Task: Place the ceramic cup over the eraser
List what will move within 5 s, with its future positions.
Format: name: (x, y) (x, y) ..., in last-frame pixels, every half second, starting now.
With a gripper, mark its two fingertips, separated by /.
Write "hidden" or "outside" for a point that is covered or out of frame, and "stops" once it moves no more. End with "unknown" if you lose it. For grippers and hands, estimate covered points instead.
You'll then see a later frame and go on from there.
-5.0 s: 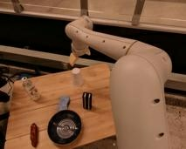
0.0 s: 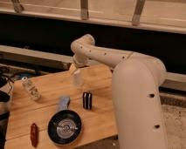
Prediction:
robot gripper: (71, 74)/(85, 68) (71, 74)/(84, 68) (70, 74)/(84, 68) (70, 74)/(83, 68) (70, 74)/(82, 68) (70, 74)/(82, 68) (70, 74)/(81, 69) (69, 73)/(80, 69) (69, 73)/(80, 69) stops

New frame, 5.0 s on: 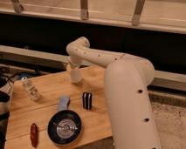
white ceramic cup: (76, 74) (76, 74) (76, 74) (77, 74) (77, 73) (78, 73) (78, 73) (79, 72) (79, 72) stops
robot gripper: (69, 73)/(78, 69) (69, 73)/(79, 69) (69, 73)/(79, 68) (70, 73)/(80, 68) (70, 72)/(80, 68) (70, 72)/(81, 67) (70, 72)/(81, 67) (71, 72)/(82, 67) (71, 72)/(82, 66) stops

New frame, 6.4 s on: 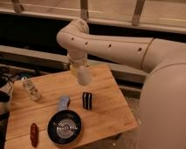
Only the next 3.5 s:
white ceramic cup: (83, 76) (84, 78) (85, 80) (86, 82) (86, 84) (87, 86) (88, 88) (88, 90)
robot gripper: (74, 75)/(86, 69) (76, 77)/(87, 71) (77, 79)/(88, 73) (79, 81)/(89, 75) (80, 84)/(91, 77) (81, 86)/(92, 79) (82, 87)/(93, 81) (83, 89)/(94, 83)

